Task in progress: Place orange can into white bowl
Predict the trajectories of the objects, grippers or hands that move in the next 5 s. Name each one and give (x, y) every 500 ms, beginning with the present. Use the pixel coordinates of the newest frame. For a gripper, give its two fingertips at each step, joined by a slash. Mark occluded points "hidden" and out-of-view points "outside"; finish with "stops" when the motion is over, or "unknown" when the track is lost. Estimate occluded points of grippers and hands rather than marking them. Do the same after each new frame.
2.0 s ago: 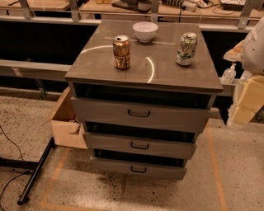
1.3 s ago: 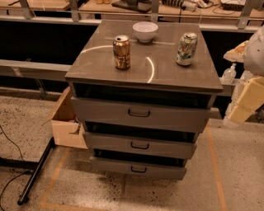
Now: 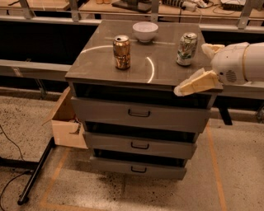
orange can: (122, 52) (122, 52) (122, 52) (122, 52) (122, 52) (122, 52) (122, 52) (122, 52) (121, 52) (121, 52) (120, 46)
robot gripper: (176, 91)/(203, 47) (163, 90)/(195, 53) (151, 89)/(186, 59) (138, 83)/(174, 55) (126, 76)/(161, 52) (116, 71)/(151, 49) (110, 66)/(146, 46) (104, 63)/(141, 42) (103, 59)/(134, 42) (105, 55)/(127, 42) (107, 47)/(125, 36)

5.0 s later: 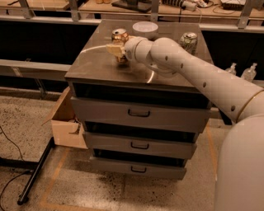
orange can: (120, 46) (122, 27) (123, 19) (123, 18) hidden hidden hidden hidden (146, 2) (146, 5) (147, 8)
robot gripper: (107, 47)/(125, 36) (110, 27)/(127, 18) (111, 19)/(128, 10) (115, 14)/(132, 7) (126, 6)/(143, 3) (135, 0)/(151, 0) (138, 0)/(155, 0) (137, 0)/(155, 0) (136, 0)/(155, 0) (136, 1)/(155, 0) (137, 4)/(156, 0)

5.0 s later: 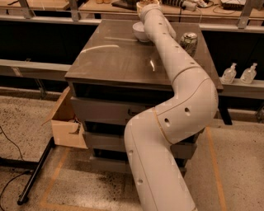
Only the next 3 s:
orange can: (147, 8) (148, 13) (147, 16) (146, 17) hidden (146, 24) (146, 24)
robot gripper: (137, 4)/(156, 0) (138, 8)/(157, 5) (137, 11)/(157, 7) (134, 13)/(159, 9) (126, 16)/(166, 9) (125, 13)/(166, 4) (124, 9)/(165, 0)

